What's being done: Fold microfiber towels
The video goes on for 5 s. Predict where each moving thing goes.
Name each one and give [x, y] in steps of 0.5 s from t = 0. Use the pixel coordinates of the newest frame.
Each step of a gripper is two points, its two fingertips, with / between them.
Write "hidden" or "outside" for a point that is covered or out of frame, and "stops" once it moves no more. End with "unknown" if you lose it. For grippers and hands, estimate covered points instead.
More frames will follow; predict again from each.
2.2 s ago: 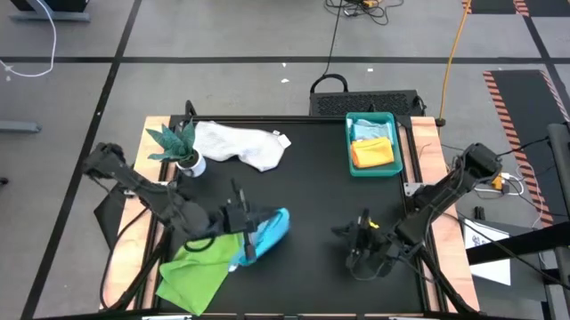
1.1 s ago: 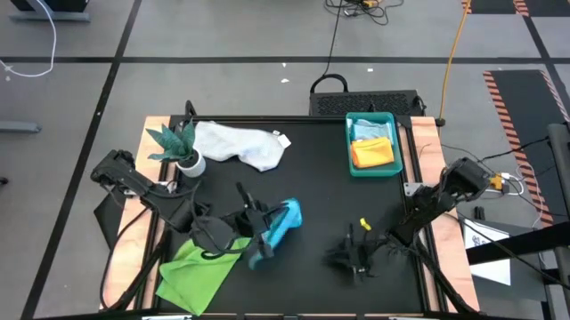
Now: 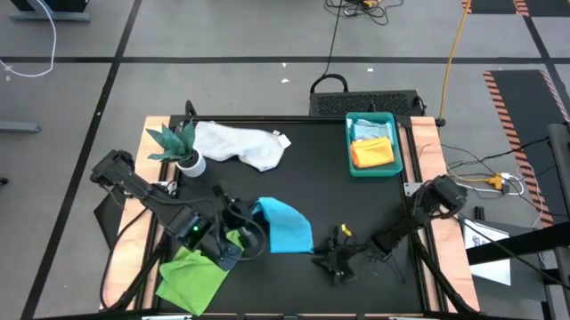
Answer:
blue microfiber towel: [281, 225] [281, 222] [286, 236] [293, 247] [291, 230] [290, 221] [286, 220] [287, 223] [292, 228] [301, 226] [310, 224]
left gripper: [258, 204]/[260, 206] [254, 206]/[256, 209] [248, 229]/[249, 232] [243, 217]/[244, 220] [238, 207]/[240, 210] [235, 195]/[237, 199] [237, 196]/[241, 206] [250, 215]/[256, 224] [255, 227]/[259, 233] [263, 227]/[266, 232] [271, 227]/[273, 230]
right gripper: [312, 250]/[311, 260] [307, 237]/[305, 245] [320, 248]/[320, 251] [342, 216]/[342, 218] [345, 210]/[345, 212] [348, 194]/[348, 198] [343, 206]/[345, 214] [338, 217]/[339, 223] [345, 218]/[342, 223] [336, 229]/[333, 235] [328, 240]/[324, 246]

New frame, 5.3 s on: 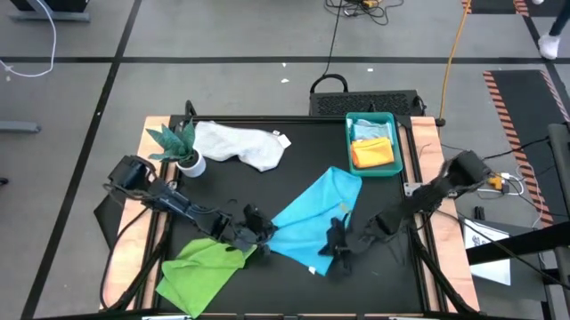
blue microfiber towel: [316, 222] [321, 228] [319, 229] [322, 233] [323, 234] [323, 234] [323, 234] [325, 211] [321, 201] stops
left gripper: [277, 227]/[278, 229] [287, 239]/[288, 241] [288, 234]/[289, 237] [287, 242]/[288, 245] [286, 241]/[287, 243] [286, 236]/[287, 238] [286, 235]/[287, 237] [267, 216]/[270, 232] [259, 210]/[261, 229] [263, 213]/[266, 228] [270, 216]/[277, 227]
right gripper: [322, 247]/[318, 253] [345, 253]/[345, 257] [339, 243]/[339, 246] [342, 244]/[341, 247] [344, 233]/[340, 242] [346, 218]/[337, 235] [344, 208]/[334, 231] [329, 159]/[326, 168] [322, 142]/[322, 147] [316, 191]/[315, 198] [316, 232]/[314, 236]

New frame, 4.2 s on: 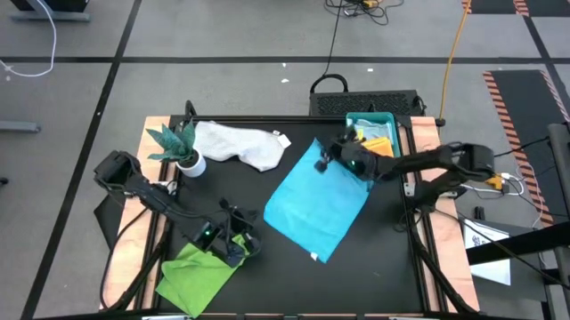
blue microfiber towel: [319, 200] [319, 200] [319, 200] [314, 206] [303, 223] [301, 221] [299, 225] [296, 228] stops
left gripper: [258, 211]/[259, 228] [265, 214]/[270, 228] [273, 218]/[281, 227] [270, 217]/[272, 221] [271, 243]/[273, 246] [270, 223]/[272, 226] [271, 225]/[273, 229] [273, 227]/[274, 231] [262, 252]/[267, 263] [253, 274]/[261, 288] [254, 272]/[260, 279]
right gripper: [321, 143]/[322, 150] [313, 223]/[311, 229] [318, 237]/[316, 240] [317, 231]/[316, 233] [319, 226]/[318, 229] [316, 217]/[316, 220] [313, 238]/[313, 242] [309, 260]/[311, 265] [313, 273]/[316, 281] [317, 266]/[321, 276] [324, 266]/[325, 273]

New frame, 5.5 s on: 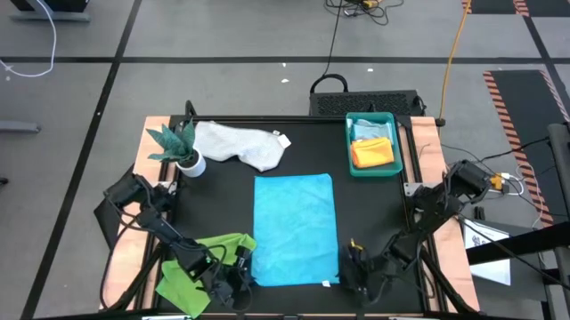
left gripper: [254, 278]/[255, 281] [253, 279]/[254, 282] [253, 279]/[253, 282] [253, 276]/[253, 279] [255, 257]/[255, 259] [257, 237]/[257, 240] [259, 240]/[259, 242] [261, 242]/[261, 244] [262, 245]/[262, 248] [263, 252]/[263, 255] [262, 226]/[262, 228]
right gripper: [338, 274]/[338, 276] [336, 276]/[336, 279] [335, 279]/[335, 282] [334, 277]/[334, 280] [333, 259]/[333, 261] [332, 240]/[332, 243] [333, 235]/[332, 240] [333, 230]/[332, 237] [334, 230]/[332, 237] [333, 247]/[333, 249] [335, 225]/[335, 228]

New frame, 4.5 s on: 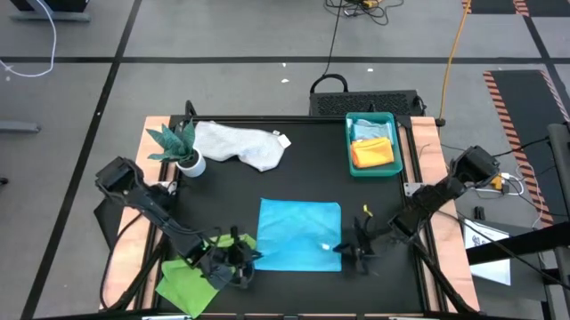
blue microfiber towel: [299, 236] [299, 231] [300, 229] [299, 230] [299, 228] [298, 224] [298, 225] [298, 225] [298, 225] [300, 223] [302, 220]
left gripper: [263, 254]/[263, 257] [262, 228]/[262, 230] [264, 216]/[264, 218] [265, 223]/[265, 225] [264, 230]/[264, 232] [261, 201]/[261, 204] [258, 202]/[258, 204] [257, 202]/[258, 205] [259, 202]/[259, 205] [261, 200]/[261, 203] [262, 197]/[263, 200]
right gripper: [333, 248]/[333, 251] [335, 226]/[335, 229] [337, 211]/[337, 214] [338, 220]/[338, 223] [341, 232]/[341, 235] [337, 199]/[337, 202] [340, 199]/[340, 202] [340, 201]/[340, 203] [339, 203]/[339, 205] [340, 199]/[340, 202] [343, 193]/[343, 196]

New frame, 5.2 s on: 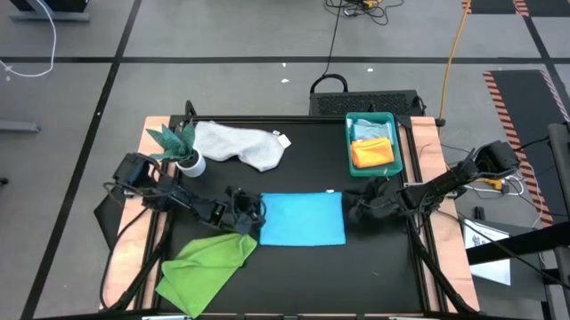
left gripper: [262, 196]/[263, 199] [267, 190]/[267, 195] [270, 186]/[270, 193] [270, 189]/[268, 196] [272, 188]/[272, 195] [273, 195]/[273, 198] [273, 194]/[272, 198] [270, 191]/[270, 199] [266, 189]/[268, 205] [277, 201]/[278, 209] [274, 196]/[273, 201]
right gripper: [344, 190]/[344, 194] [340, 191]/[341, 194] [336, 191]/[337, 194] [329, 189]/[330, 192] [326, 198]/[327, 201] [330, 195]/[330, 197] [328, 208]/[328, 211] [326, 217]/[327, 220] [326, 220]/[327, 223] [323, 226]/[323, 229] [327, 234]/[327, 236]

